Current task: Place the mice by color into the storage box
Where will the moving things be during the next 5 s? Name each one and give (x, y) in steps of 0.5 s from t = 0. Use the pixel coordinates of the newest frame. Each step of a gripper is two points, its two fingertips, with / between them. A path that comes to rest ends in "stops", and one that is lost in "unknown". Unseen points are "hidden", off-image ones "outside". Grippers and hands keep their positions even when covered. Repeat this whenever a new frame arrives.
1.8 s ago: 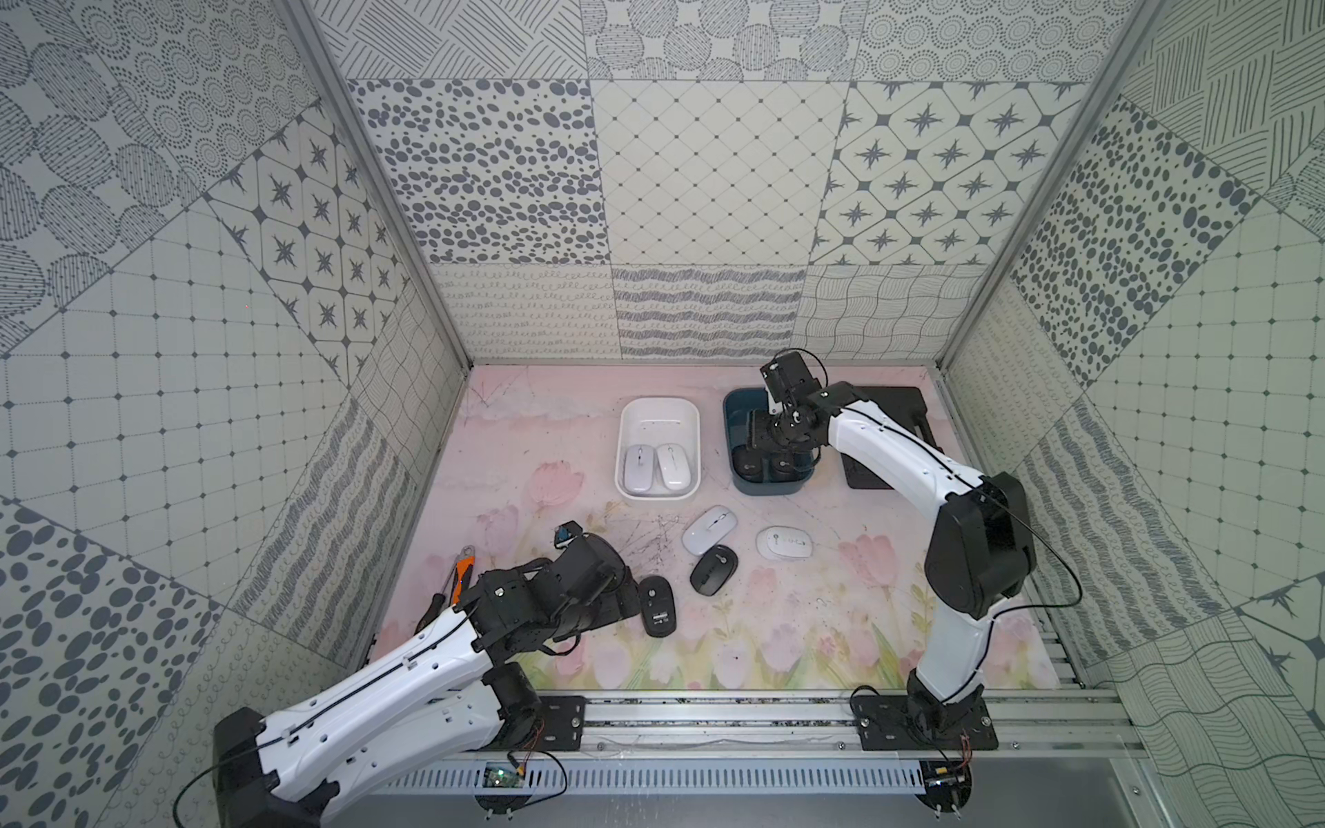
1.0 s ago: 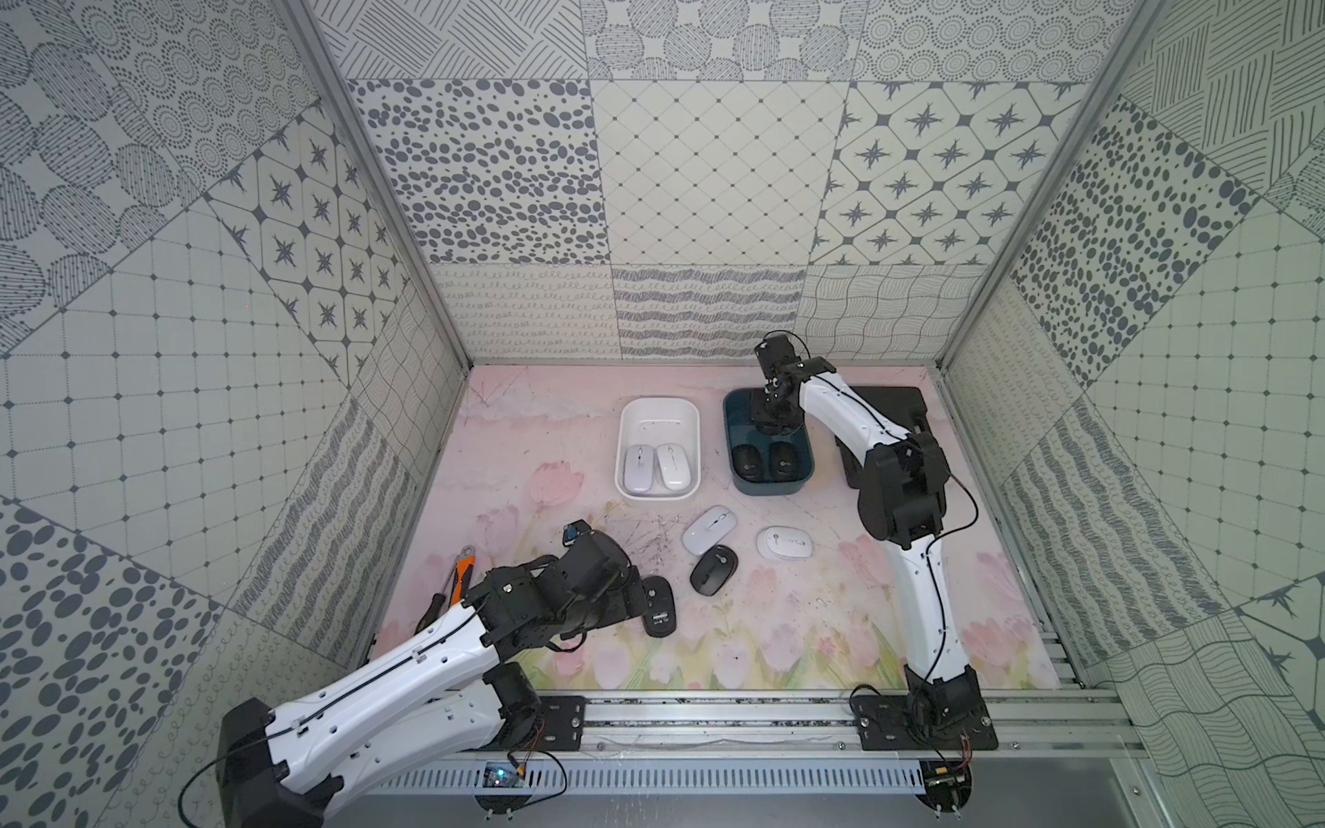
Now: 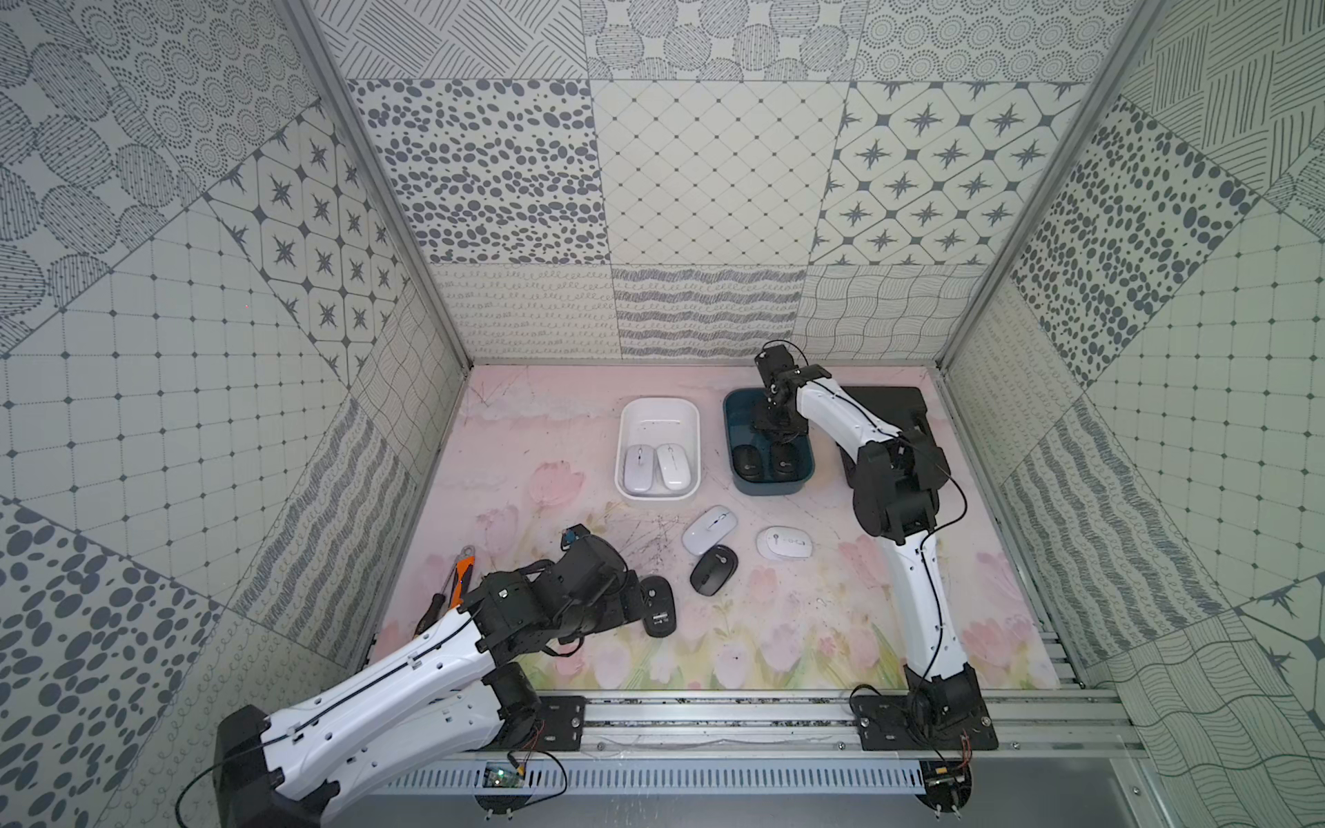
black mouse: (656, 607) (656, 607) (656, 607) (656, 607) (658, 607) (662, 594) (675, 592) (689, 604) stops
left gripper: (642, 615)/(636, 580) (642, 615)/(636, 580) (642, 615)/(636, 580) (648, 616)/(652, 586) (643, 623)/(675, 603) (640, 621)/(675, 625) (648, 607)/(683, 625) (660, 609)/(712, 611) stops
right gripper: (756, 428)/(791, 433) (759, 427)/(794, 433) (753, 418)/(785, 433) (757, 451)/(766, 477) (768, 494)/(783, 522) (774, 505)/(793, 534) (774, 507)/(793, 536) (774, 511)/(793, 538) (776, 518)/(794, 543) (779, 523)/(797, 548) (785, 526)/(804, 552)

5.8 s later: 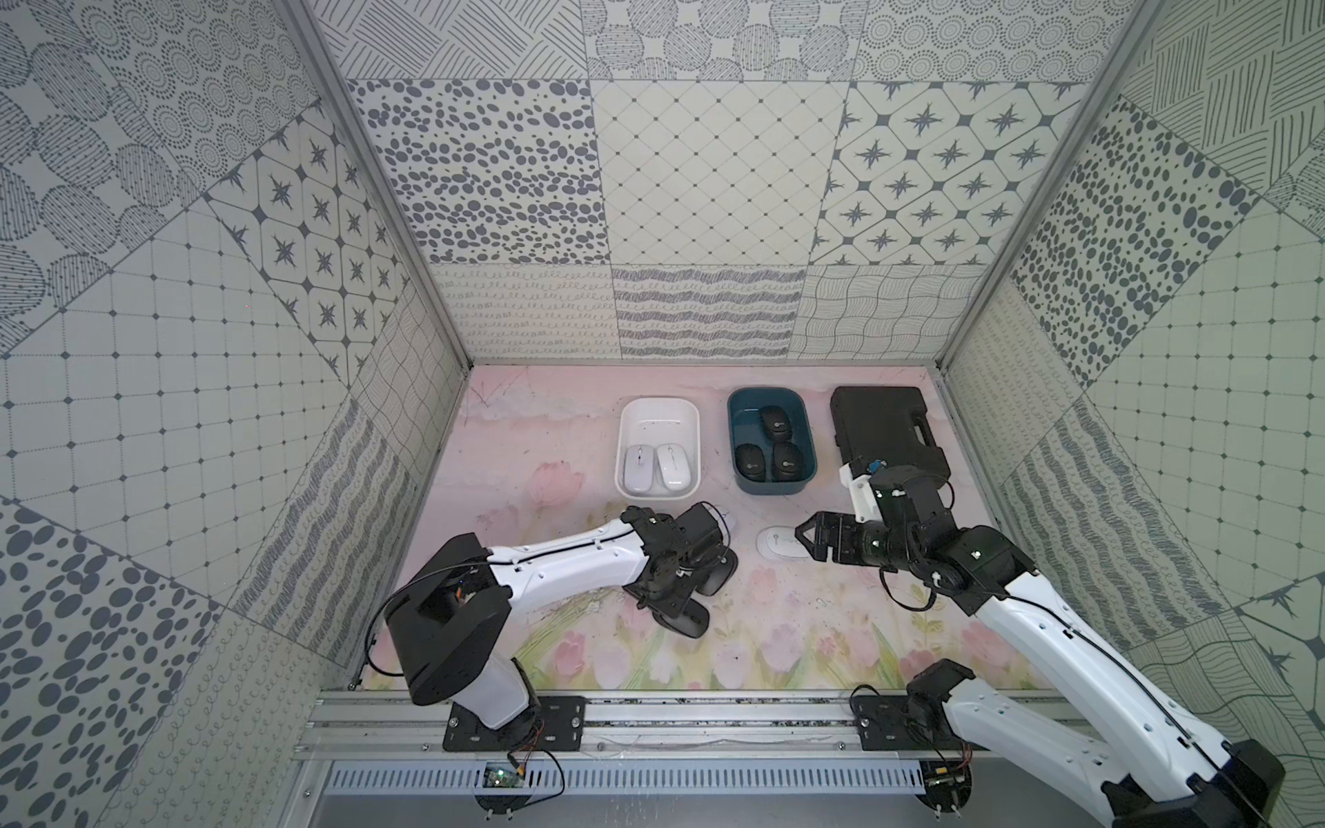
black mouse: (681, 613) (679, 616) (677, 619) (667, 623) (669, 623) (670, 625) (665, 632) (673, 630) (696, 597) (727, 532) (746, 462)
left gripper: (650, 611)/(696, 602) (653, 629)/(698, 619) (656, 648)/(700, 635) (636, 640)/(677, 650) (643, 633)/(684, 649) (648, 632)/(687, 651) (639, 649)/(679, 663) (649, 641)/(689, 651) (678, 613)/(720, 607) (709, 546)/(750, 535) (726, 473)/(768, 463)
right gripper: (795, 530)/(814, 559) (793, 530)/(814, 560) (791, 530)/(814, 561) (801, 526)/(826, 557) (805, 528)/(832, 560) (809, 530)/(836, 563) (809, 532)/(836, 565) (809, 532)/(836, 565) (816, 515)/(842, 551) (827, 502)/(850, 539) (827, 498)/(846, 531)

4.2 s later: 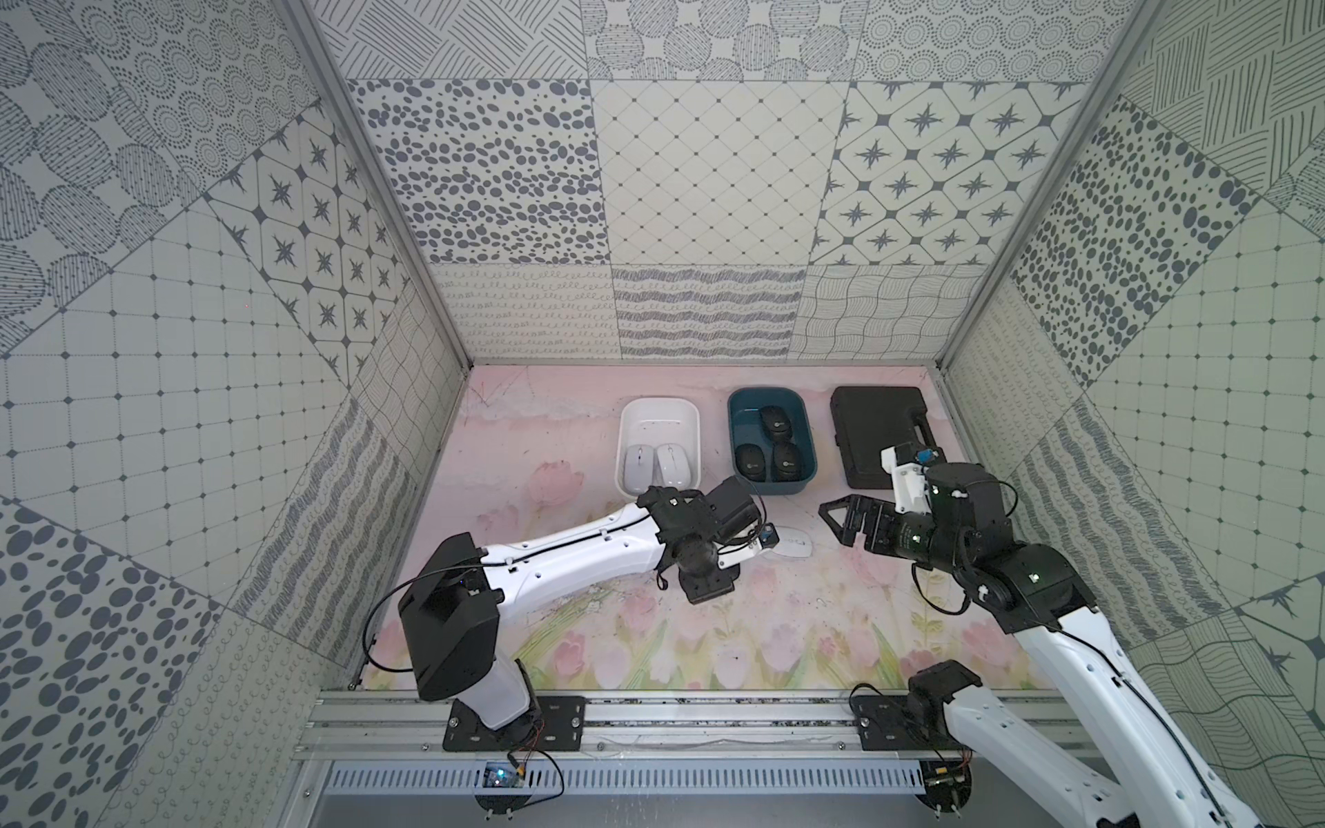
black mouse: (706, 582) (741, 499) (749, 437) (748, 431) stops
left gripper: (689, 600)/(733, 588) (723, 509)/(762, 499) (729, 449)/(772, 439) (730, 441)/(769, 435) (731, 435)/(766, 432) (731, 435)/(766, 431) (731, 435)/(766, 431) (730, 434)/(767, 432) (729, 433)/(770, 431) (728, 432)/(770, 428) (733, 423)/(772, 414)

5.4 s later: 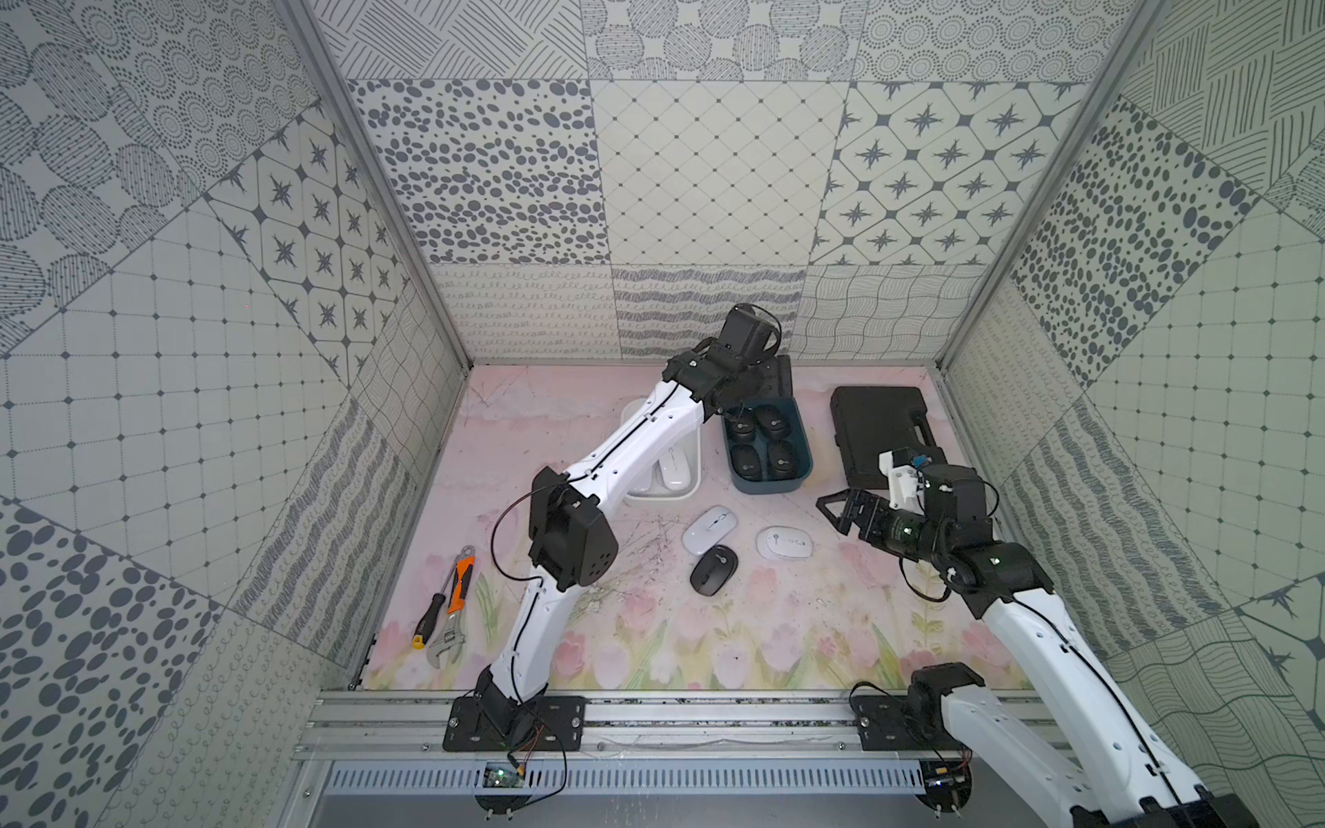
left gripper: (758, 402)/(789, 389) (723, 526)/(731, 489) (660, 613)/(677, 575) (648, 620)/(664, 583) (646, 620)/(662, 582) (646, 618)/(662, 581) (648, 615)/(665, 578) (698, 605)/(713, 569) (790, 599)/(808, 564) (815, 592)/(843, 564) (794, 582)/(830, 562)
right gripper: (818, 501)/(841, 532) (795, 542)/(818, 567) (774, 557)/(791, 578) (756, 522)/(756, 548) (754, 517)/(753, 544) (755, 517)/(754, 544) (760, 523)/(760, 551) (807, 519)/(799, 551) (851, 515)/(835, 545) (866, 527)/(863, 554) (868, 537)/(882, 564)

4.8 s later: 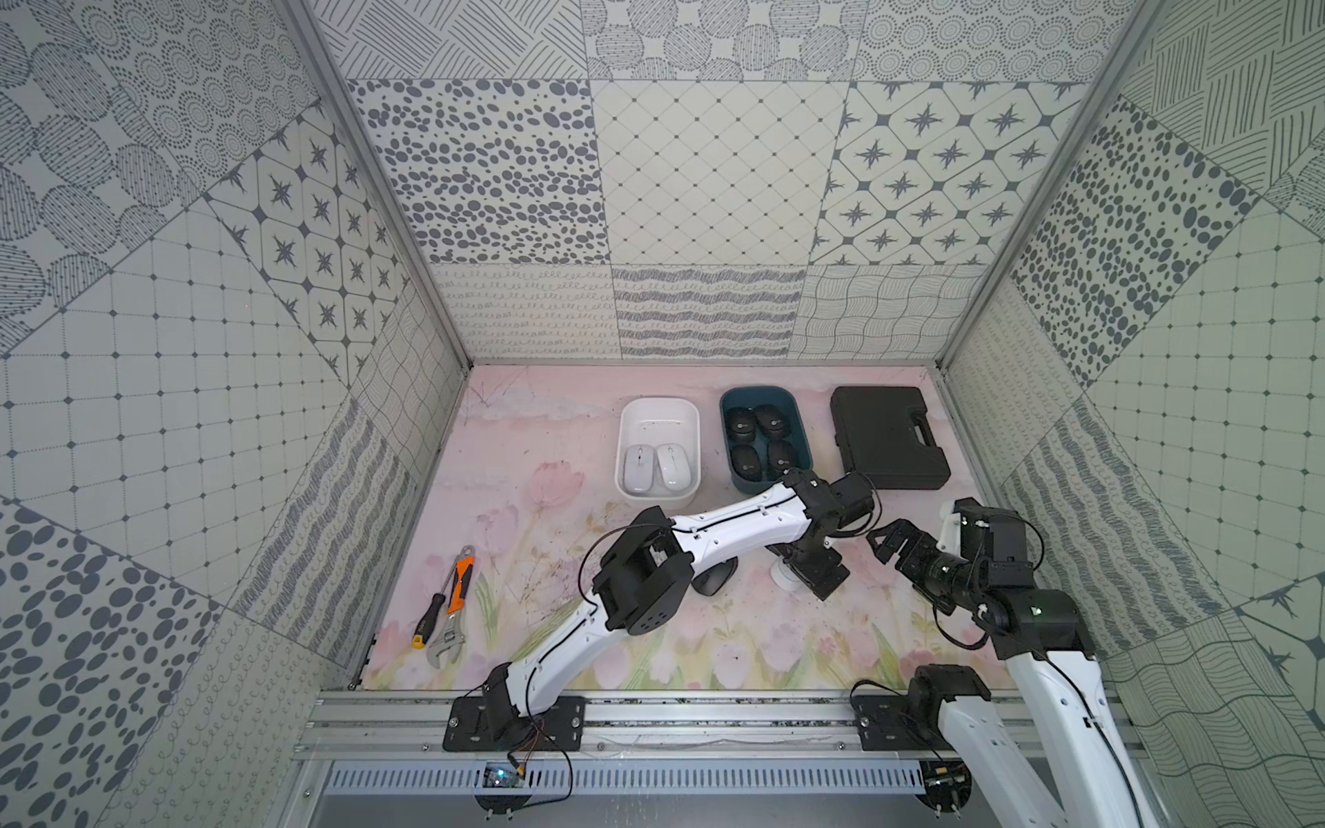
white mouse: (795, 565) (795, 566) (791, 562) (764, 529) (708, 464) (657, 415) (650, 429) stops
left gripper: (799, 586)/(834, 565) (791, 580)/(826, 560) (788, 575)/(819, 553) (756, 537)/(790, 523) (690, 466)/(729, 466) (636, 419)/(679, 421) (631, 431)/(668, 433) (631, 431)/(668, 434) (631, 420)/(674, 423) (626, 461)/(659, 453) (619, 516)/(639, 495)
right gripper: (869, 534)/(882, 561) (866, 538)/(881, 566) (863, 538)/(880, 567) (858, 536)/(876, 564) (825, 540)/(847, 564) (774, 553)/(801, 573) (766, 544)/(792, 563) (762, 544)/(789, 563) (752, 553)/(778, 572) (732, 549)/(752, 572) (709, 542)/(722, 571)

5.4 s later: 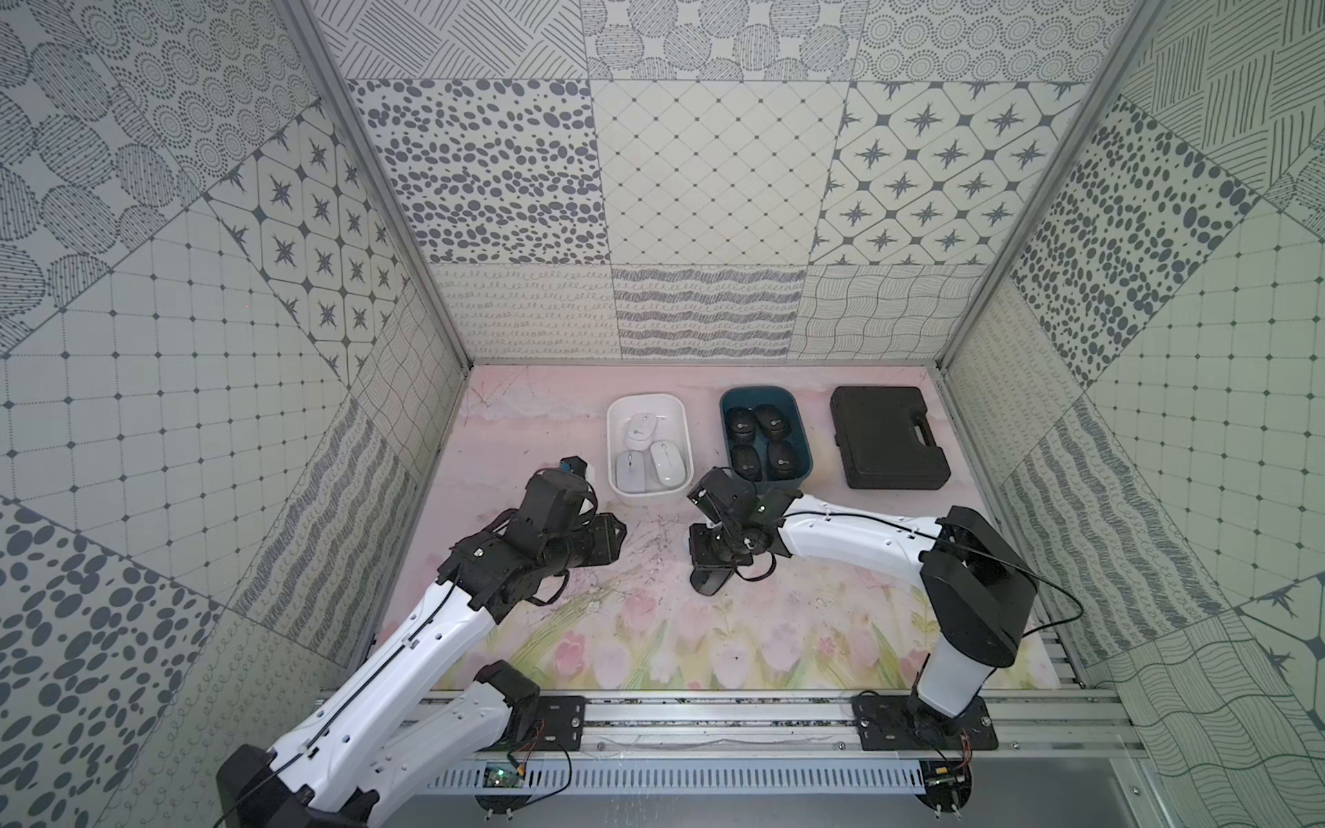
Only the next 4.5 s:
black mouse: (712, 569) (712, 569) (712, 573) (709, 582) (707, 590) (704, 598) (699, 603) (697, 607) (699, 607) (706, 595)
left gripper: (613, 559)/(623, 528) (613, 569)/(623, 538) (613, 573)/(623, 542) (615, 580)/(625, 547) (617, 586)/(627, 552) (619, 592)/(629, 557) (606, 598)/(618, 561) (600, 605)/(614, 565) (605, 610)/(622, 569) (609, 618)/(634, 575)
right gripper: (692, 536)/(698, 569) (704, 522)/(710, 555) (714, 522)/(718, 555) (703, 544)/(713, 581) (691, 567)/(707, 607) (679, 590)/(702, 633) (671, 600)/(695, 637) (668, 607)/(693, 639) (673, 607)/(698, 636) (684, 593)/(707, 622)

